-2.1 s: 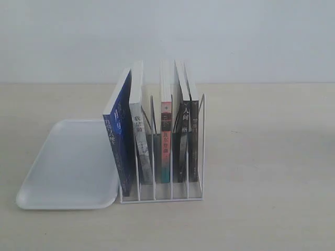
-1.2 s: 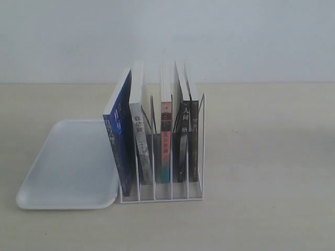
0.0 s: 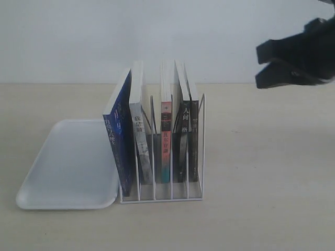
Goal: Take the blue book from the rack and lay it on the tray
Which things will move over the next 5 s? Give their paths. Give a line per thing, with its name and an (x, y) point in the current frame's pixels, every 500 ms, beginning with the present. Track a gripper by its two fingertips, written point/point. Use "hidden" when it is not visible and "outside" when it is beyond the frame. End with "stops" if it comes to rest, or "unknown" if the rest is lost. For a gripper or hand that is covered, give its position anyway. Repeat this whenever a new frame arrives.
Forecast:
robot's right gripper: (259, 82)/(259, 82) (200, 75)/(216, 73) (197, 69)/(214, 69) (179, 83)/(203, 84) (180, 81)/(204, 81) (181, 81)/(205, 80) (187, 82)/(211, 80) (188, 82)/(212, 80) (188, 81)/(213, 78) (194, 76)/(212, 74) (189, 75)/(213, 73)

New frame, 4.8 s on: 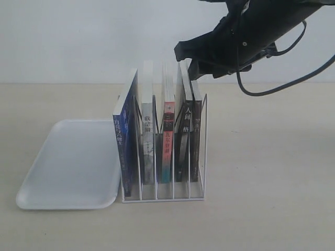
dark brown book: (194, 118) (194, 118) (195, 118) (198, 118) (202, 118) (207, 110) (207, 114) (206, 120) (207, 124) stops
white wire rack: (164, 146) (164, 146) (164, 146) (165, 146) (165, 146) (168, 136) (168, 139) (168, 143) stops
robot's right gripper: (189, 75)/(213, 73) (188, 82)/(211, 80) (189, 82)/(210, 81) (193, 94)/(209, 92) (197, 95)/(206, 94) (203, 83)/(212, 82) (204, 79)/(213, 79) (202, 90)/(211, 91) (198, 87)/(215, 88) (201, 89)/(212, 90) (203, 91)/(210, 91)

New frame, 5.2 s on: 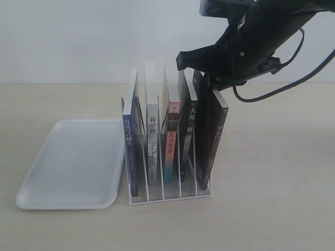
dark brown book: (208, 124) (211, 95) (214, 78) (215, 86) (214, 93) (212, 106) (202, 118) stops
robot's right gripper: (203, 88)/(209, 88) (210, 53)/(217, 53) (216, 35)/(223, 36) (219, 42)/(226, 44) (217, 51)/(224, 52) (217, 61)/(224, 62) (206, 68)/(228, 71) (200, 51)/(223, 54) (160, 59)/(183, 59) (153, 73)/(175, 73) (165, 72)/(186, 70)

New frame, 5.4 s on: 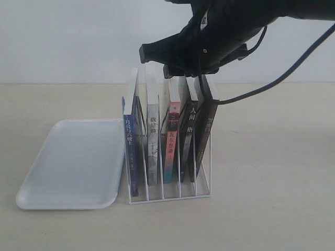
red and teal book: (171, 119) (171, 119) (172, 119) (173, 119) (171, 118) (169, 110) (172, 96) (174, 86) (176, 69) (173, 87) (170, 104)
robot's right gripper: (165, 73)/(186, 72) (165, 76)/(186, 75) (163, 83)/(184, 83) (166, 89)/(176, 89) (160, 89)/(170, 88) (157, 80)/(168, 80) (163, 61)/(174, 60) (166, 47)/(178, 48) (170, 25)/(183, 26) (171, 27)/(184, 27) (163, 61)/(175, 61)

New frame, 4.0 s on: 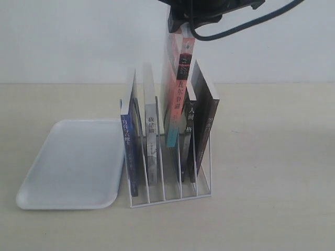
red and teal book: (176, 69) (173, 87) (170, 104) (169, 115) (170, 122) (172, 127) stops
robot's right gripper: (170, 25)/(183, 26) (171, 27)/(184, 27) (163, 61)/(175, 61) (155, 88)/(166, 87) (153, 91)/(168, 89) (151, 71)/(174, 69) (102, 29)/(132, 26) (106, 78)/(131, 72) (110, 89)/(134, 83) (111, 90)/(135, 84) (115, 99)/(138, 93)

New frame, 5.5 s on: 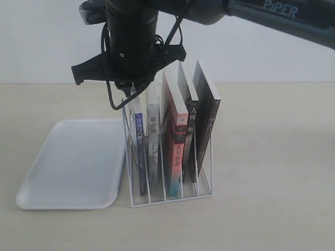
blue book: (137, 128) (138, 128) (138, 124) (139, 126) (140, 127) (138, 104) (137, 75) (132, 51) (122, 34) (113, 17) (64, 36)
robot's right gripper: (128, 94)/(135, 92) (128, 93)/(135, 91) (127, 90)/(134, 88) (125, 100)/(141, 95) (129, 95)/(136, 93) (129, 71)/(137, 69) (129, 28)/(138, 26) outside outside outside outside

